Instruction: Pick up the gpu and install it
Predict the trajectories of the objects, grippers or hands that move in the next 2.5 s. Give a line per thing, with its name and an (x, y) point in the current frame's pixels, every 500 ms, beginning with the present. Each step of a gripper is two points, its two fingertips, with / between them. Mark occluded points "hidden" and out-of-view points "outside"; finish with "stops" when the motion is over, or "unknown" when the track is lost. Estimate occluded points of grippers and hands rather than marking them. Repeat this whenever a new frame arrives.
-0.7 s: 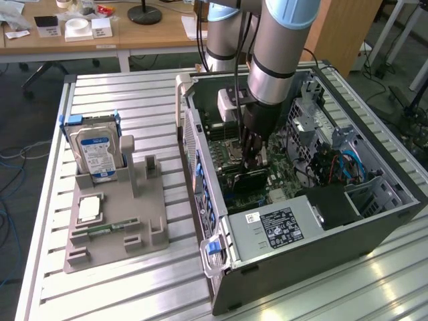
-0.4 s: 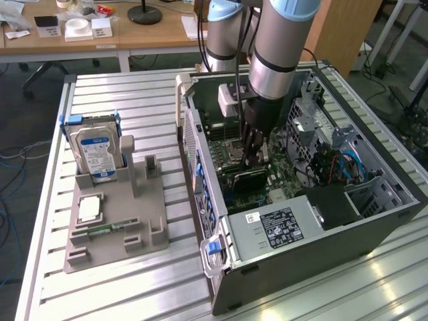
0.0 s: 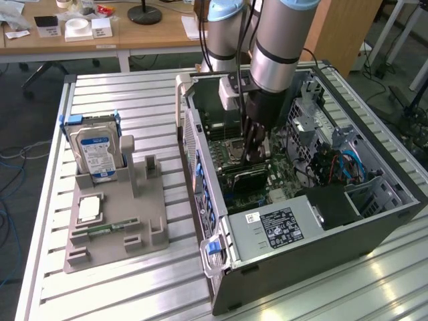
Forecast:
black robot gripper: (247, 165)/(245, 156) (248, 160)/(246, 151) (249, 155)/(246, 146) (250, 151)/(247, 142) (250, 148)/(248, 140) (251, 147)/(248, 138)

